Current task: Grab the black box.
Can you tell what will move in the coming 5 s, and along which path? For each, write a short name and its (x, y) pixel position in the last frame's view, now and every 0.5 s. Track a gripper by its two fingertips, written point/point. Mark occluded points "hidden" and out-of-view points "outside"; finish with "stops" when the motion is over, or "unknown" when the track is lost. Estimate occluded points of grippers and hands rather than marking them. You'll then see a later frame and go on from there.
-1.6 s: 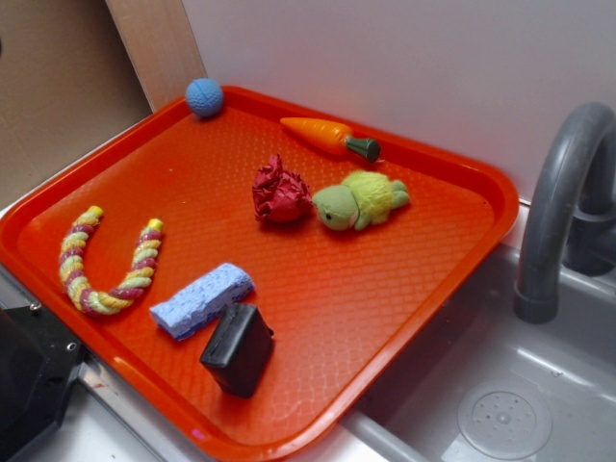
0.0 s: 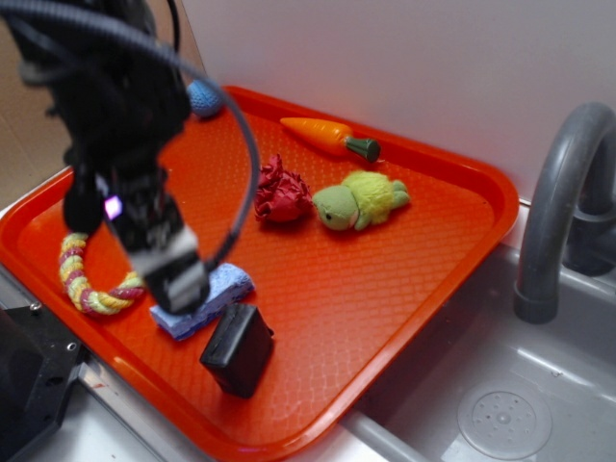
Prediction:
black box: (237, 349) (237, 349) (237, 349) (237, 349) (233, 349) (224, 347) (220, 352) (221, 354) (221, 355) (212, 335) (171, 227)
blue sponge: (202, 300) (202, 300) (202, 300) hidden hidden hidden hidden hidden hidden (212, 291) (212, 291)
black robot gripper: (117, 219)/(179, 300) (138, 257)/(210, 308) (156, 296)/(231, 329) (173, 341)/(245, 375) (194, 360)/(264, 392) (191, 330)/(246, 355) (196, 326)/(247, 349) (196, 332)/(260, 359) (191, 346)/(255, 373) (183, 336)/(237, 360) (154, 233)/(200, 254)

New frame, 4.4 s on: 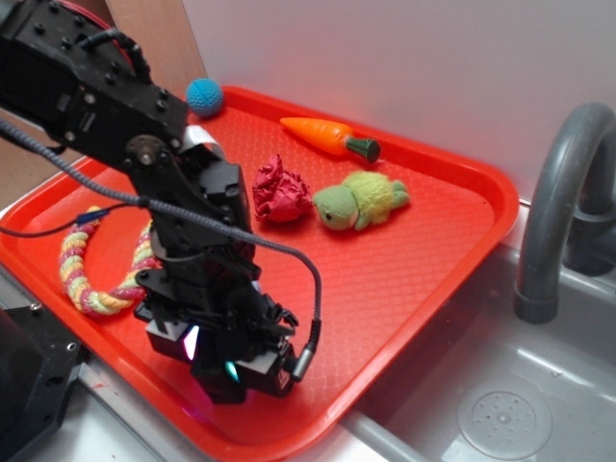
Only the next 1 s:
black box: (220, 357) (179, 249) (147, 56)
black robot gripper: (189, 356)/(244, 381) (160, 253)/(208, 275) (133, 65)/(173, 81)

